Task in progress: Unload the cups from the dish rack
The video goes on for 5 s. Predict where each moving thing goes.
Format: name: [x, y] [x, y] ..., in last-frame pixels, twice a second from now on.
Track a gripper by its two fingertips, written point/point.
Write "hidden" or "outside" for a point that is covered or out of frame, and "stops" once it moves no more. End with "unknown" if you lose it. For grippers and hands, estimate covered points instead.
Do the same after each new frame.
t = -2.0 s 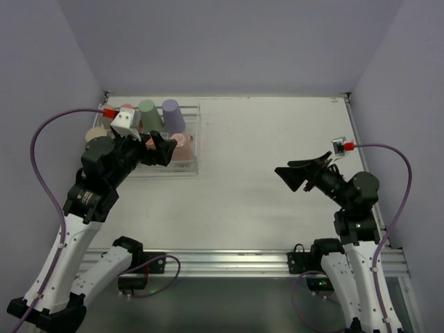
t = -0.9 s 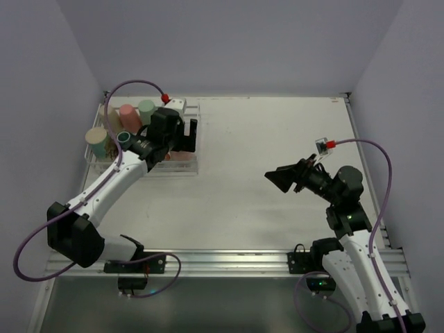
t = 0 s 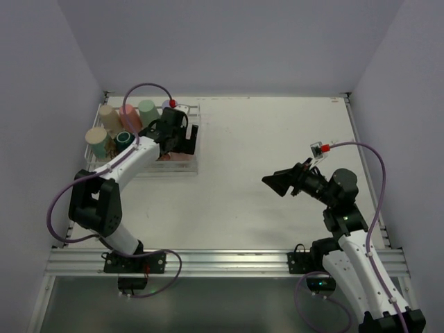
pink mug: [182, 147] [182, 147] [178, 140] [182, 130] [198, 136] [207, 137] [211, 141] [225, 139] [270, 117] [312, 125] [314, 123]
robot's left gripper: [168, 145]/[191, 149] [170, 145]/[190, 148] [164, 136]/[185, 138] [164, 127]/[186, 129] [185, 135]/[200, 137] [197, 136]/[207, 139] [201, 139]/[209, 142] [181, 126]/[198, 132] [162, 156]/[184, 162] [172, 165]/[193, 176] [174, 166]/[196, 177]
robot's right gripper: [263, 177]/[273, 173] [263, 178]/[273, 174] [259, 176]/[268, 172] [239, 170]/[244, 168] [220, 146]/[222, 145] [217, 145]/[216, 144] [214, 144]/[214, 144] [222, 147]/[222, 147] [270, 112]/[271, 112] [306, 122]/[307, 123] [307, 119]/[308, 119]

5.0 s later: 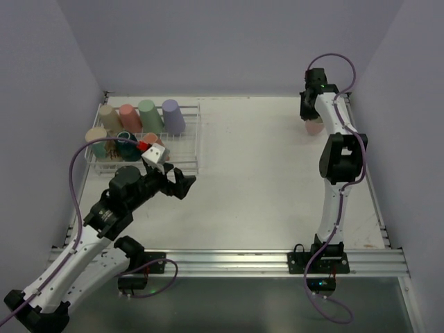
orange mug: [157, 147] [157, 147] [157, 147] [157, 147] [157, 147] [157, 147] [157, 147] [157, 147] [158, 146] [169, 145] [177, 143]
robot's left gripper: [174, 166]/[195, 177] [175, 167]/[197, 177] [173, 166]/[194, 175] [160, 148]/[185, 151] [141, 146]/[165, 137] [141, 151]/[163, 140] [141, 151]/[161, 139] [144, 148]/[160, 140] [142, 145]/[158, 136] [156, 142]/[170, 136] [169, 140]/[179, 136]
robot's right gripper: [307, 119]/[308, 119] [306, 123]/[307, 123] [301, 115]/[317, 116] [306, 77]/[330, 81] [255, 120]/[274, 118] [248, 121]/[265, 116] [243, 123]/[261, 118] [236, 126]/[252, 120] [206, 137]/[216, 138] [193, 134]/[199, 142] [186, 139]/[186, 143]

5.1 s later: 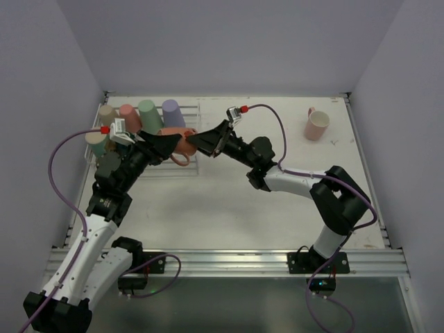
orange mug: [178, 143] [182, 142] [196, 143] [212, 138] [241, 123] [273, 114] [290, 126] stops
robot's left gripper: [170, 139]/[179, 135] [176, 138]/[182, 133] [173, 136]/[183, 133] [159, 131]/[177, 129] [145, 141]/[168, 140] [151, 152]/[174, 154] [160, 159]/[183, 163] [159, 158]/[182, 162] [157, 158]/[181, 161] [147, 146]/[173, 146] [122, 141]/[147, 130]
robot's right gripper: [187, 138]/[186, 141] [189, 138]/[189, 138] [200, 141]/[199, 141] [215, 134]/[215, 134] [238, 119]/[238, 119] [265, 107]/[266, 107] [282, 125]/[283, 125] [282, 128]/[283, 128] [278, 128]/[287, 126] [277, 100]/[301, 98] [244, 131]/[265, 127]

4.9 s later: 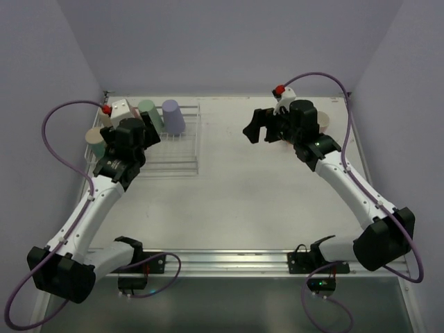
dark green mug: hidden hidden hidden hidden hidden [142, 141] [160, 143] [165, 138] [169, 139] [175, 143] [199, 142]
robot's left gripper: [123, 140]/[149, 130] [117, 153]/[139, 142] [117, 150]/[138, 138] [119, 149]/[140, 140] [120, 147]/[140, 139] [127, 140]/[146, 131] [152, 146]/[166, 138] [161, 140]/[169, 133] [168, 142]/[173, 133] [170, 144]/[175, 134] [149, 132]/[163, 127]
robot's right gripper: [245, 130]/[265, 125] [237, 133]/[256, 127] [227, 142]/[244, 133] [225, 144]/[241, 135] [220, 147]/[236, 138] [203, 140]/[214, 138] [183, 145]/[189, 147] [180, 147]/[183, 148] [170, 151]/[171, 150] [174, 150]/[175, 149] [197, 142]/[197, 142]

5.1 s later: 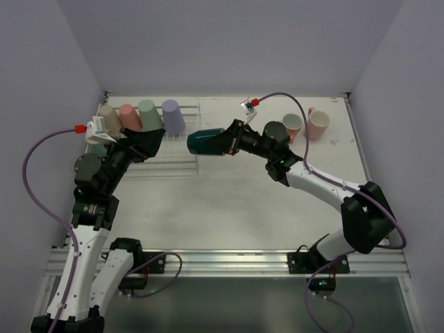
dark green mug: [207, 142] [250, 106] [262, 116] [263, 122] [263, 127] stops
robot's left gripper: [147, 134]/[163, 129] [143, 143]/[165, 144] [145, 150]/[169, 152] [146, 151]/[170, 153] [145, 150]/[169, 152] [128, 152]/[154, 147] [101, 146]/[126, 133] [85, 154]/[108, 139] [88, 146]/[110, 132] [88, 139]/[111, 128] [90, 139]/[110, 129]
robot's right gripper: [205, 141]/[205, 141] [243, 107]/[244, 106] [254, 119]/[255, 118] [252, 127]/[254, 126] [254, 132]/[256, 131] [246, 129]/[263, 118] [243, 101]/[264, 90] [223, 110]/[243, 97] [212, 119]/[230, 103] [208, 122]/[226, 105] [208, 122]/[225, 105]

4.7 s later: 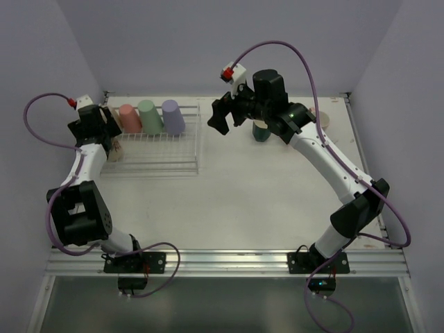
tall cream and teal patterned mug: [102, 144] [105, 144] [116, 143] [134, 133] [149, 128] [161, 130] [170, 133] [184, 138] [208, 121] [226, 118] [231, 120]
robot's left gripper: [89, 139]/[111, 129] [91, 143]/[111, 132] [98, 142]/[116, 130] [114, 134]/[129, 123] [128, 126]/[138, 116] [141, 126]/[147, 119] [153, 130]/[157, 122] [145, 136]/[159, 131] [150, 148]/[170, 148] [155, 155]/[178, 160] [157, 155]/[179, 161]
robot's right gripper: [209, 122]/[226, 105] [205, 123]/[223, 106] [196, 129]/[213, 122] [168, 135]/[176, 137] [171, 136]/[176, 139] [171, 137]/[172, 138] [172, 139]/[171, 138] [184, 139]/[185, 139] [207, 95]/[210, 94] [217, 122]/[219, 120] [222, 121]/[224, 119]

